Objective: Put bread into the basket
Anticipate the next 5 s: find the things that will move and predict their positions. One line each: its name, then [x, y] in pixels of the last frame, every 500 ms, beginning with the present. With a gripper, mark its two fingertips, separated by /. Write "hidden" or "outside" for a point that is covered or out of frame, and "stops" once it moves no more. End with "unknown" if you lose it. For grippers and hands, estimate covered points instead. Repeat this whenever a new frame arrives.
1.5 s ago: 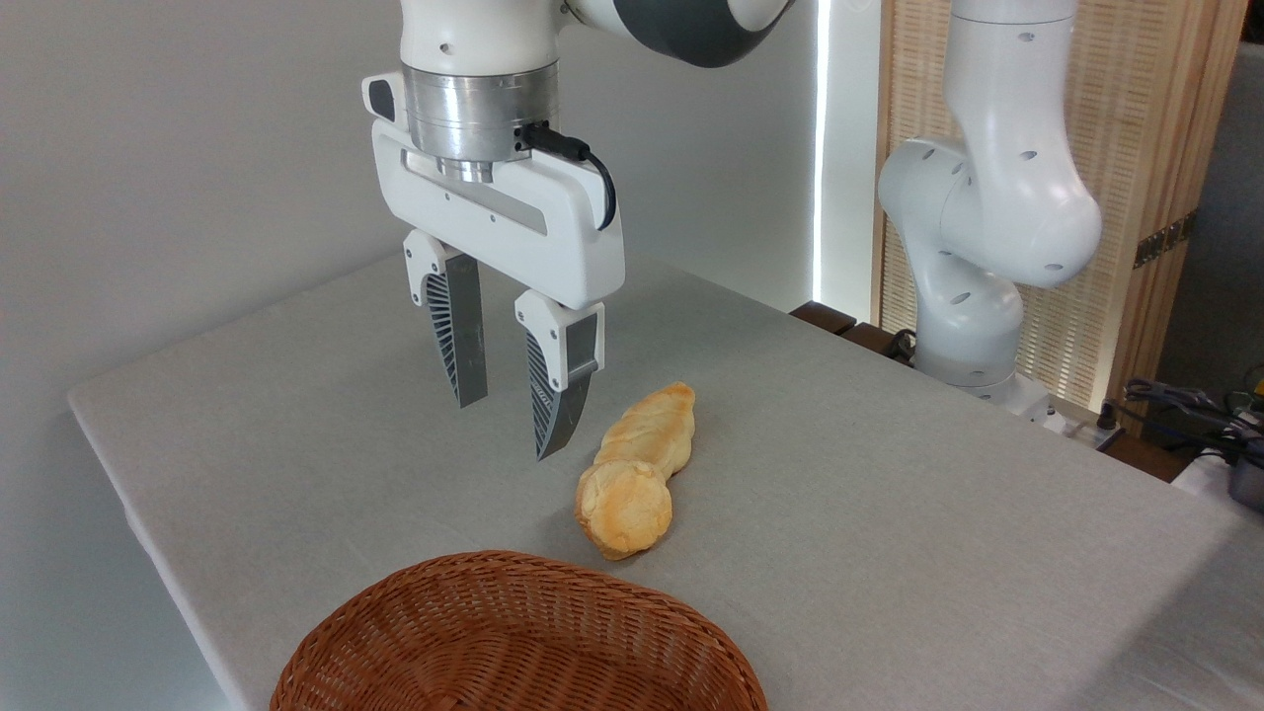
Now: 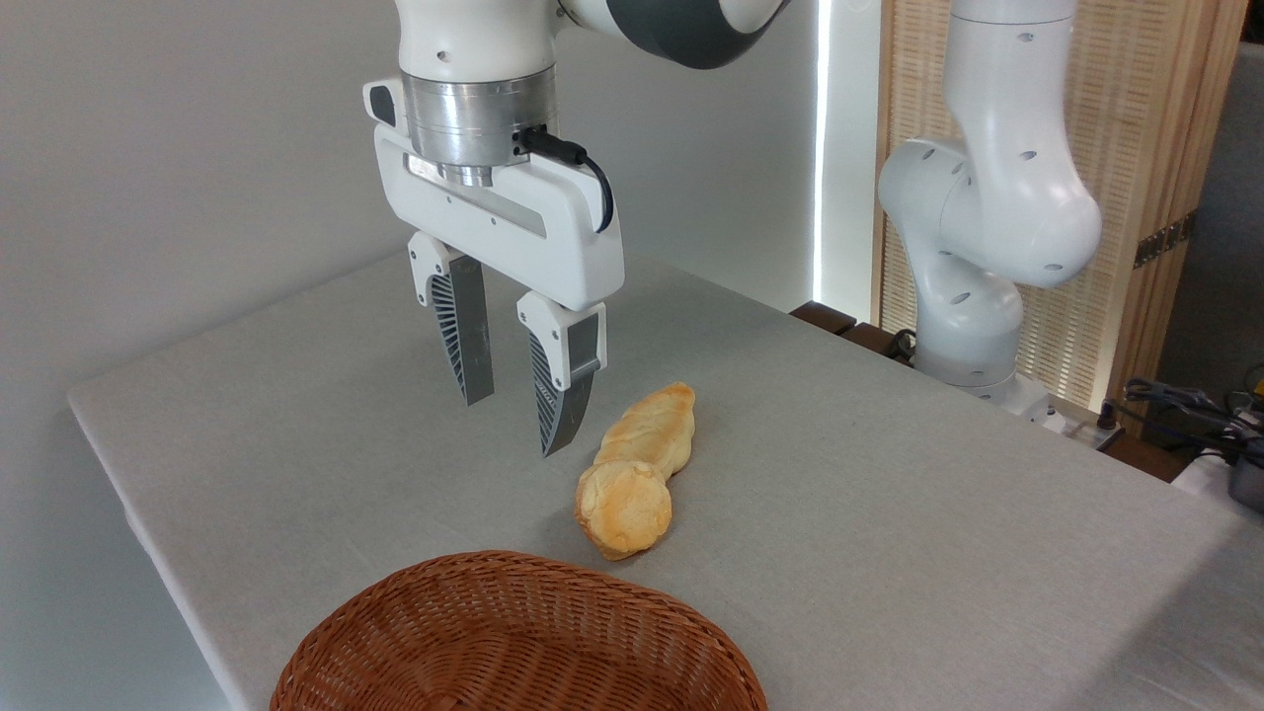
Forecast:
robot gripper: [476, 401]/[551, 452] [480, 404]/[555, 456] [483, 406]/[558, 459] [479, 405]/[556, 459] [476, 403]/[553, 456] [476, 403]/[553, 456] [485, 408]/[561, 460] [529, 431]/[602, 480] [563, 450]/[630, 500] [575, 468]/[638, 517] [585, 480]/[644, 527]

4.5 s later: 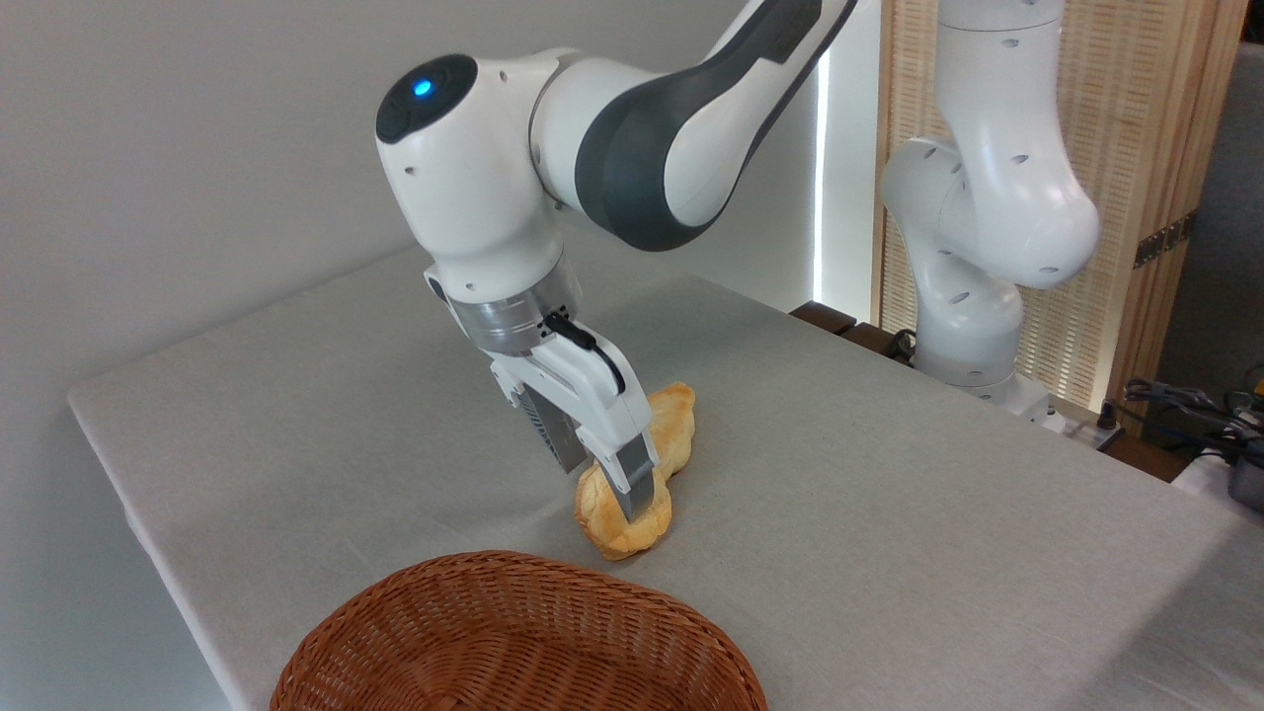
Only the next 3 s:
round bread roll: [624, 508] [624, 508] [622, 509] [586, 507] [511, 506] [470, 534] hidden
robot gripper: [575, 468]/[638, 517] [585, 480]/[644, 527] [591, 489]/[629, 520] [562, 489]/[589, 513] [490, 483]/[516, 509] [443, 495]/[480, 534] [425, 490]/[485, 549]

